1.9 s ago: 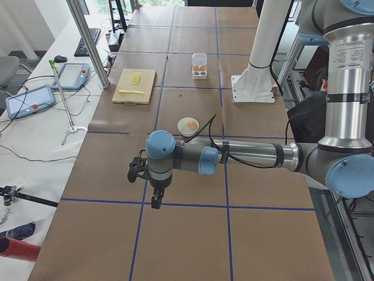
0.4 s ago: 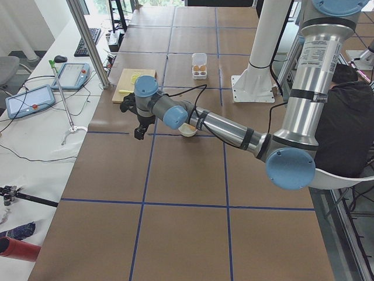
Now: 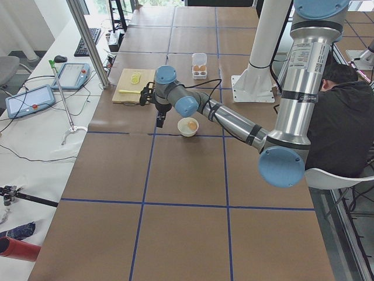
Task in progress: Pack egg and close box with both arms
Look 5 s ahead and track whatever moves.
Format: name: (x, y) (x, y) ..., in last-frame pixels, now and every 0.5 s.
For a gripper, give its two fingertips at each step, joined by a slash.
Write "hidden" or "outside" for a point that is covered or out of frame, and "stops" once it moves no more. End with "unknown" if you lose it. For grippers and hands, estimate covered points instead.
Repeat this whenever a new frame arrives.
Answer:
robot's left gripper: (161, 127)/(165, 113) (178, 124)/(179, 112) (186, 127)/(186, 117) (188, 127)/(187, 118) (189, 129)/(188, 120) (191, 131)/(190, 122) (192, 131)/(191, 123) (192, 132)/(191, 124) (193, 134)/(192, 125) (194, 132)/(193, 124) (193, 128)/(192, 120)

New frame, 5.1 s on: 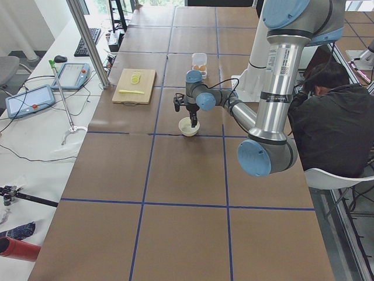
brown egg: (194, 122) (185, 103) hidden hidden hidden hidden hidden (196, 72) hidden hidden hidden
robot's left gripper: (193, 127)/(192, 120) (184, 114)/(181, 106) (185, 87)/(182, 79) (196, 75)/(192, 67) (199, 72)/(196, 64) (199, 71)/(196, 63) (199, 71)/(196, 62) (198, 71)/(194, 58) (192, 69)/(188, 57) (185, 73)/(183, 60) (169, 81)/(170, 68)
robot's right gripper: (182, 1)/outside (182, 1)/outside (182, 1)/outside (182, 1)/outside (182, 1)/outside (182, 1)/outside (182, 1)/outside (182, 1)/outside (180, 3)/outside (180, 10)/(181, 8) (185, 23)/(187, 21)

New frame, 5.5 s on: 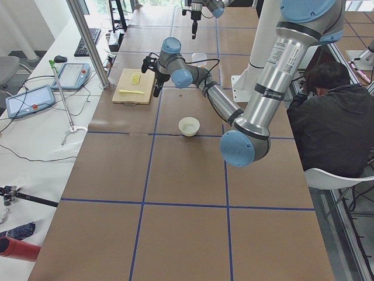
robot's left gripper: (156, 96)/(161, 84) (151, 100)/(157, 88) (149, 101)/(155, 89) (151, 107)/(157, 94) (152, 128)/(159, 115) (143, 159)/(154, 145) (143, 178)/(155, 163) (144, 191)/(158, 175) (148, 198)/(161, 181) (151, 210)/(163, 192) (156, 210)/(166, 190)
robot's right gripper: (194, 40)/(194, 39) (199, 51)/(199, 51) (201, 60)/(201, 60) (199, 68)/(199, 68) (194, 64)/(195, 62) (182, 53)/(184, 48) (174, 29)/(173, 23) (179, 11)/(176, 6) (183, 5)/(181, 1) (185, 5)/(184, 0) (187, 7)/(186, 3)

